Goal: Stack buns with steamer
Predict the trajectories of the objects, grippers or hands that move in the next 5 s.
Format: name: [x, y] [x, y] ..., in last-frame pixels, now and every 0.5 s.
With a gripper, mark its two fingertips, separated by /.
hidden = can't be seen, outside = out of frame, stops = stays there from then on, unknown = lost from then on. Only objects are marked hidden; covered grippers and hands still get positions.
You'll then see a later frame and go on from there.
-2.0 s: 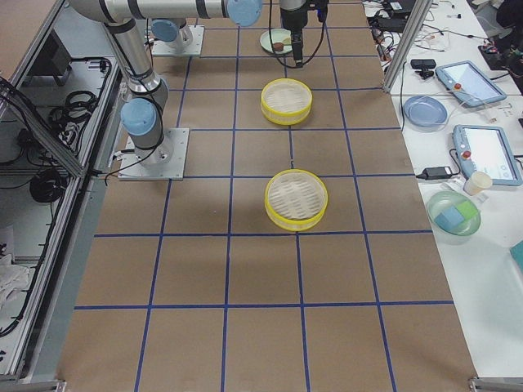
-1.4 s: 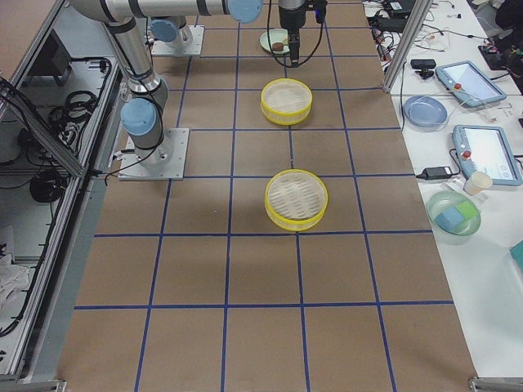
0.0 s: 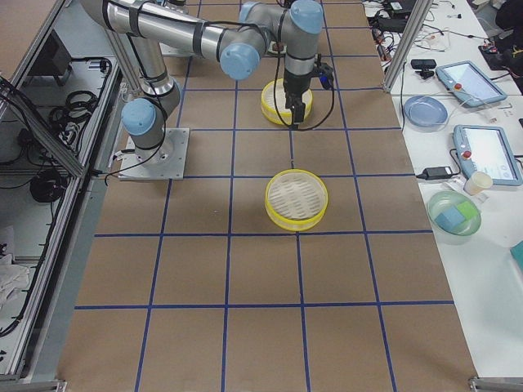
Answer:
yellow steamer tray: [296, 200] [296, 200] [295, 200] [291, 202] [289, 201] [287, 192] [286, 168] [287, 147] [288, 133] [289, 126] [290, 122]
white bun: hidden hidden [289, 39] [293, 34] [298, 31] [302, 34] [299, 54] hidden hidden hidden hidden
robot's left gripper: [285, 20]/[288, 29] [287, 30]/[291, 39] [284, 36]/[288, 44] [286, 39]/[287, 42] [296, 30]/[296, 30] [301, 35]/[301, 36] [297, 57]/[297, 57] [285, 74]/[286, 75] [281, 84]/[282, 86] [278, 80]/[281, 91] [279, 77]/[281, 88]
robot's right gripper: [289, 109]/[294, 128] [295, 166]/[303, 188] [297, 200]/[304, 221] [298, 215]/[304, 230] [299, 225]/[300, 228] [298, 217]/[299, 219] [300, 188]/[301, 190] [302, 162]/[304, 164] [302, 147]/[303, 149] [301, 142]/[302, 144] [301, 139]/[302, 141]

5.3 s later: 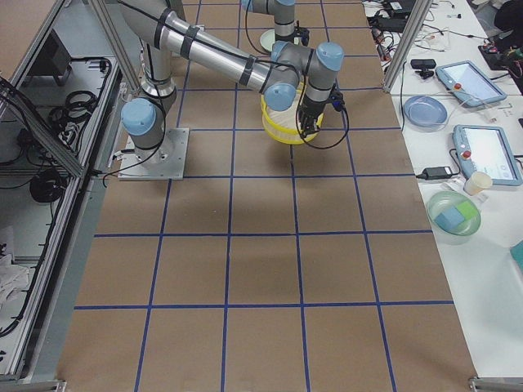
yellow steamer tray: [290, 119] [291, 104] [290, 93] stops
brown bun: hidden hidden hidden hidden hidden hidden hidden hidden hidden [280, 44] [289, 35]
robot's left gripper: [283, 67]/[286, 79] [291, 38]/[294, 48] [286, 28]/[289, 38] [284, 23]/[287, 33] [282, 31]/[286, 40] [284, 31]/[289, 40] [286, 32]/[291, 40] [279, 38]/[284, 46] [274, 43]/[279, 51] [278, 45]/[279, 47] [289, 33]/[290, 34]
robot's right gripper: [302, 136]/[303, 138] [300, 121]/[301, 122] [294, 105]/[295, 106] [294, 103]/[294, 104] [291, 106]/[292, 108] [292, 107]/[292, 109] [294, 106]/[294, 108] [294, 106]/[295, 108] [297, 87]/[301, 100] [289, 50]/[293, 65] [288, 34]/[291, 49]

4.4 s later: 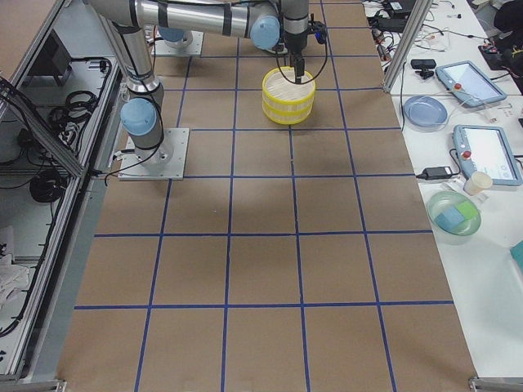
brown bun: [278, 47] [286, 37] [291, 36] [289, 51] [291, 65] [296, 77] [301, 88] [303, 94] stops
robot's left gripper: [277, 45]/[279, 49] [286, 36]/[287, 37] [294, 35]/[294, 36] [289, 49]/[290, 50] [288, 65]/[289, 66] [286, 62]/[291, 69] [288, 54]/[294, 62] [293, 24]/[298, 33] outside/[292, 8] outside outside
robot's right gripper: [291, 61]/[296, 76] [288, 35]/[291, 50] stops

